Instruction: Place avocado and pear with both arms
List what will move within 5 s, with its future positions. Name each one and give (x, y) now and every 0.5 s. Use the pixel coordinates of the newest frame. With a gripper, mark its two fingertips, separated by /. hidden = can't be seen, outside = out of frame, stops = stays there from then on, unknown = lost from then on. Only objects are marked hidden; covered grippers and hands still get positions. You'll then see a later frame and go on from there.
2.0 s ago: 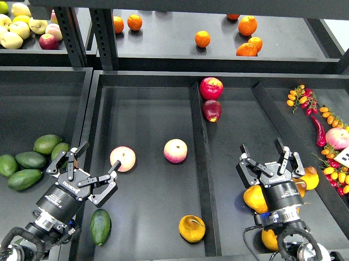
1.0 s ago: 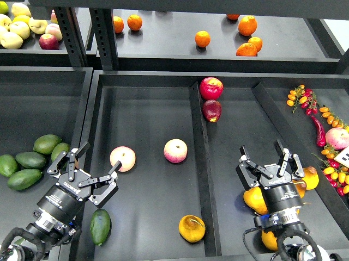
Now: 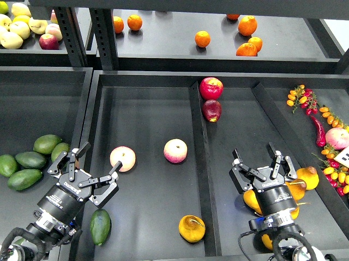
robot's left gripper: (97, 148)/(125, 168) (100, 146)/(128, 165) (101, 141)/(129, 161) (100, 141)/(128, 161) (104, 140)/(132, 161) (120, 148)/(145, 174) (136, 158)/(153, 190) (155, 175)/(160, 211) (161, 187)/(154, 220) (140, 188)/(116, 210) (155, 201)/(125, 218)
robot's right gripper: (261, 158)/(232, 162) (265, 172)/(236, 176) (269, 175)/(240, 179) (269, 177)/(240, 180) (268, 177)/(239, 181) (266, 177)/(237, 181) (260, 178)/(231, 183) (256, 178)/(227, 184) (257, 177)/(228, 183) (256, 170)/(227, 176) (251, 138)/(222, 145)

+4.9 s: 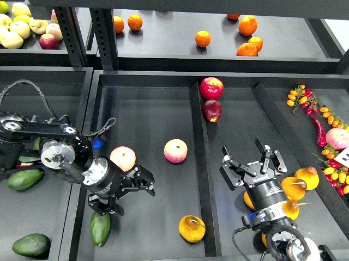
green avocado: (100, 227) (100, 227) (100, 227) (100, 227) (100, 227) (100, 227) (100, 227) (100, 227) (103, 227) (108, 228) (111, 225)
robot's left gripper: (152, 197)/(123, 214) (143, 218)/(112, 232) (128, 210)/(98, 222) (120, 208)/(90, 219) (116, 208)/(86, 219) (108, 214)/(78, 224) (111, 216)/(81, 226) (109, 216)/(83, 226) (110, 216)/(91, 223) (108, 219)/(96, 224) (116, 202)/(104, 206)
robot's right gripper: (252, 141)/(223, 148) (246, 120)/(218, 127) (246, 119)/(217, 126) stops

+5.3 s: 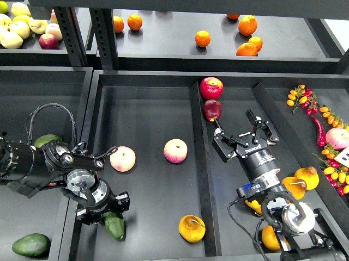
green avocado: (113, 224) (64, 174) (30, 173) (20, 191) (20, 221) (36, 224) (47, 222) stops
robot's left gripper: (115, 180)/(102, 184) (60, 161)/(47, 167) (14, 190)/outside (14, 210)/outside (25, 215)/(1, 226) (32, 206)/outside (38, 147)/(12, 168) (58, 86)/(52, 119) (47, 69)/(60, 103) (49, 81)/(74, 107) (68, 95)/(97, 112)
robot's right gripper: (245, 117)/(216, 124) (246, 112)/(217, 119) (247, 112)/(217, 119) (247, 112)/(218, 120) (247, 113)/(218, 121) (245, 115)/(216, 123) (244, 118)/(215, 126) (244, 125)/(216, 132) (234, 120)/(206, 131) (227, 117)/(200, 133) (199, 141)/(184, 168)

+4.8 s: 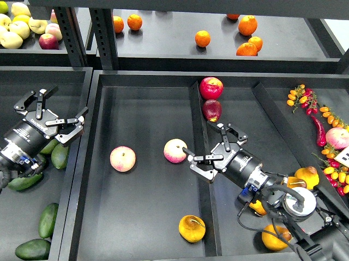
yellow pear: (192, 228) (192, 228) (192, 228) (192, 228) (192, 228) (192, 228) (192, 228) (196, 224) (211, 211) (225, 198) (239, 222)
robot's left gripper: (64, 92)/(91, 112) (81, 103)/(109, 117) (82, 109)/(110, 123) (82, 115)/(110, 130) (83, 116)/(110, 131) (83, 116)/(111, 132) (85, 116)/(113, 132) stops
robot's right gripper: (206, 132)/(185, 155) (197, 145)/(187, 175) (197, 174)/(195, 206) (199, 203)/(198, 235) (197, 207)/(195, 238) (197, 212)/(196, 241) (193, 216)/(192, 233) (190, 217)/(190, 223) (187, 190)/(186, 195) (224, 188)/(223, 194) (238, 214)/(237, 221)

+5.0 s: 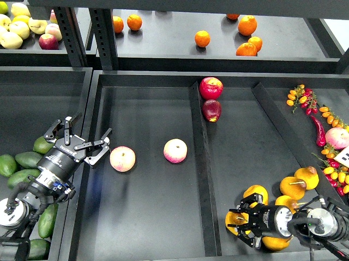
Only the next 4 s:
robot's left gripper: (87, 116)/(114, 132) (87, 116)/(114, 133) (87, 117)/(114, 134) (87, 119)/(114, 135) (87, 121)/(114, 137) (78, 129)/(106, 144) (47, 134)/(78, 143) (45, 140)/(76, 147) (68, 125)/(99, 137)
robot's right gripper: (238, 214)/(236, 221) (244, 212)/(243, 226) (248, 204)/(246, 232) (225, 139)/(213, 165) (209, 100)/(187, 120) (229, 90)/(206, 109) (252, 119)/(225, 132) (248, 135)/(220, 143) (240, 132)/(212, 139)

